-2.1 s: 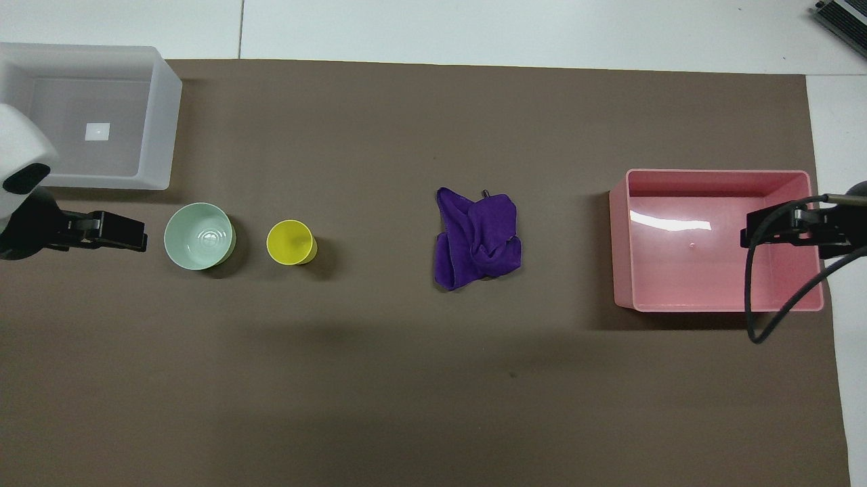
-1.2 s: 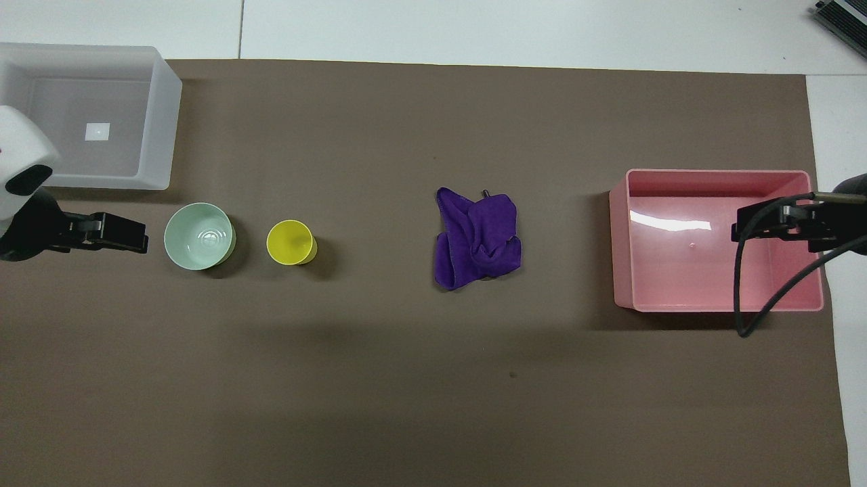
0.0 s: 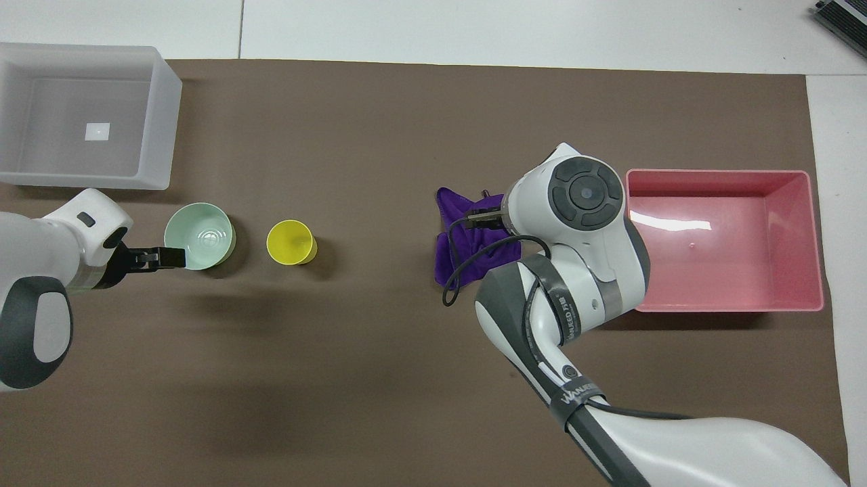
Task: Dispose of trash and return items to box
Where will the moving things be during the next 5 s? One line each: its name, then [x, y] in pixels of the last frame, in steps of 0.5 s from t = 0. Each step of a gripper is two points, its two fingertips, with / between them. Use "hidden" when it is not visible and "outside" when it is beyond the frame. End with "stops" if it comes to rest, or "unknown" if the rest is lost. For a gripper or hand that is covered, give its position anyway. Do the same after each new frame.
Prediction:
mint green bowl: [201, 237] [201, 237] [199, 238] [201, 242] [198, 244] [158, 219] [95, 167] [67, 116] [81, 108] [104, 129] [102, 130]
purple cloth: [477, 239] [477, 239] [477, 241] [494, 236] [557, 227] [651, 230] [727, 238] [700, 249] [688, 253] stops
robot's left gripper: [179, 259]/[125, 265] [193, 246]/[145, 257] [191, 248]/[157, 258] [182, 251]/[178, 252] [176, 254]/[174, 254] [133, 224]/[131, 225] [58, 166]/[56, 166] [32, 115]/[30, 115] [51, 107]/[49, 108] [79, 129]/[77, 129] [68, 131]/[34, 129]
robot's right gripper: [531, 217]/[480, 221] [510, 223]/[464, 229] [494, 234]/[478, 237] [499, 230]/[494, 230] [564, 222]/[558, 222] [696, 219]/[689, 219] [748, 240]/[742, 240] [709, 250]/[704, 250] [716, 249]/[692, 250] [710, 237]/[659, 235] [753, 232]/[692, 228]

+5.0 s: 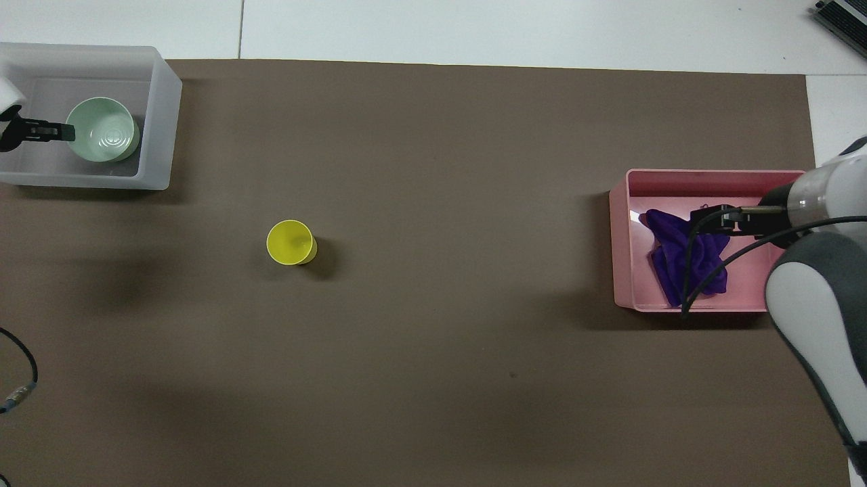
yellow cup: [291, 243] [291, 243] [291, 243] [291, 243] [291, 243] [290, 248] [284, 251] [238, 220] [110, 160] [66, 119] [71, 112]
robot's left gripper: [68, 131]/[34, 129] [79, 130]/[26, 126] [163, 161]/[113, 146] [284, 236]/[240, 218] [296, 247]/[252, 227] [287, 253]/[258, 240] [270, 245]/[269, 245] [224, 215]/[223, 214] [70, 156]/[69, 156] [20, 106]/[19, 105] [45, 112]/[44, 112]
robot's right gripper: [753, 232]/[692, 228] [831, 236]/[757, 229] outside/[811, 240] outside/[805, 244] stops

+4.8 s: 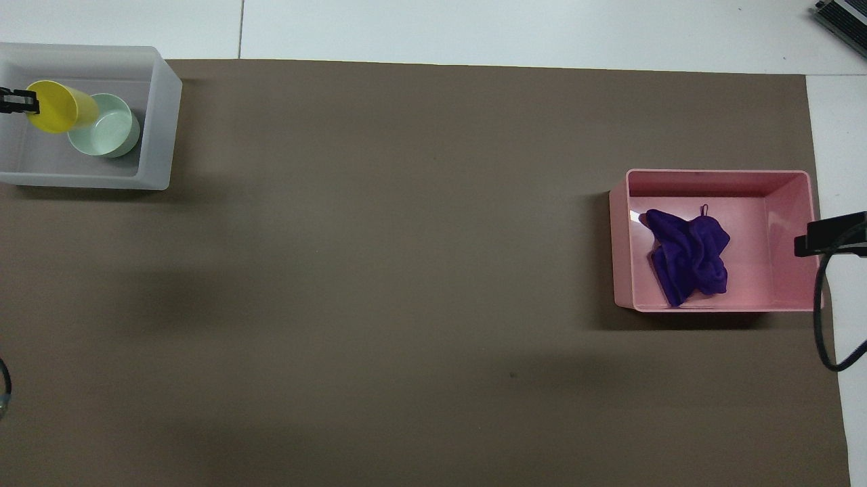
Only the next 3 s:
yellow cup: [61, 107] [85, 119] [98, 127] [91, 116] stops
robot's left gripper: [32, 105]/[30, 105] [59, 116]/[57, 116] [69, 123]/[65, 123] [81, 124]/[32, 122] [70, 126]/[13, 123] [98, 156]/[34, 153] [143, 220]/[71, 213]
robot's right gripper: outside/[802, 248] outside/[800, 249] outside/[800, 249] outside/[800, 249] outside/[800, 249] outside/[799, 250] [845, 254]/[770, 244]

